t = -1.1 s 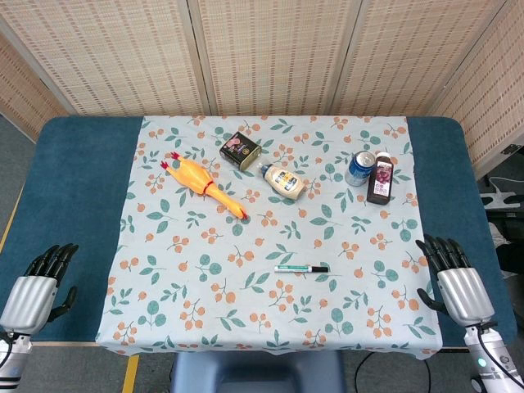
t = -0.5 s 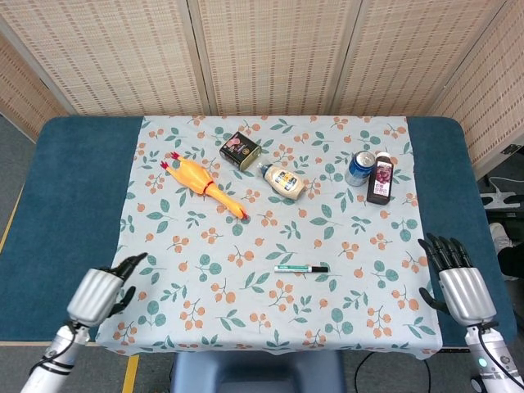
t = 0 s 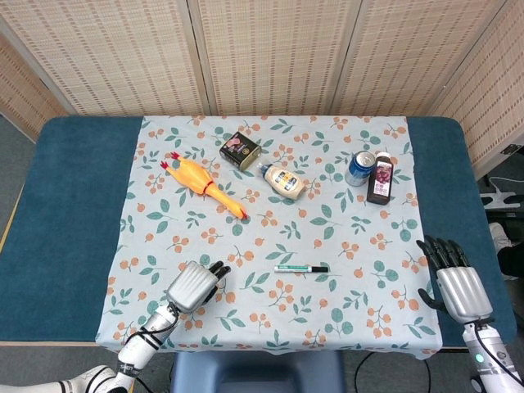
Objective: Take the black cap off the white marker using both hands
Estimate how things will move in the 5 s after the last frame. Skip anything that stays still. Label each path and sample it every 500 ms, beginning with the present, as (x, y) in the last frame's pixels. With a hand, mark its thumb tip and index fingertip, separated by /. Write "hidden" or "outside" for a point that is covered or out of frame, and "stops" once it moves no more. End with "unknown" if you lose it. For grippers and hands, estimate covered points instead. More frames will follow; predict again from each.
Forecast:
left robot hand: (217, 287)/(229, 269) (260, 278)/(270, 266) (278, 272)/(288, 261) (282, 272)/(291, 264) (284, 275)/(293, 267) (283, 274)/(292, 265) (279, 270)/(288, 260) (278, 269)/(287, 260) (283, 275)/(292, 265) stops
right robot hand: (419, 290)/(417, 241) (422, 289)/(420, 240) (423, 287)/(423, 238) (425, 287)/(426, 237) (425, 287)/(425, 238) (417, 287)/(416, 241) (379, 284)/(374, 254) (348, 279)/(342, 261) (336, 276)/(331, 263) (330, 277)/(325, 266) (327, 276)/(322, 267)

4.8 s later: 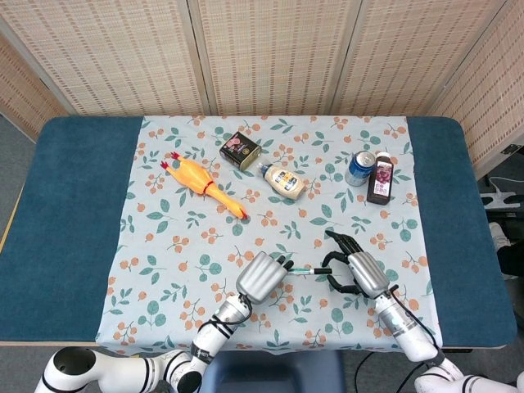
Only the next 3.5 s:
white marker with green label: (297, 271) (296, 272) (298, 272) (295, 266) (287, 264) (272, 265) (267, 268) (265, 269)
black marker cap: (323, 271) (322, 273) (323, 269) (335, 265) (353, 260) (365, 263) stops
left robot hand: (284, 273)/(293, 263) (283, 273)/(292, 262) (282, 277)/(292, 263) (276, 271)/(286, 256) (269, 269)/(278, 254) (257, 270)/(266, 256) (250, 272)/(261, 254) (238, 267)/(258, 235)
right robot hand: (328, 276)/(323, 266) (326, 276)/(322, 269) (329, 273)/(325, 265) (340, 267)/(337, 261) (358, 263)/(355, 256) (369, 268)/(365, 255) (369, 276)/(363, 237) (379, 279)/(373, 235)

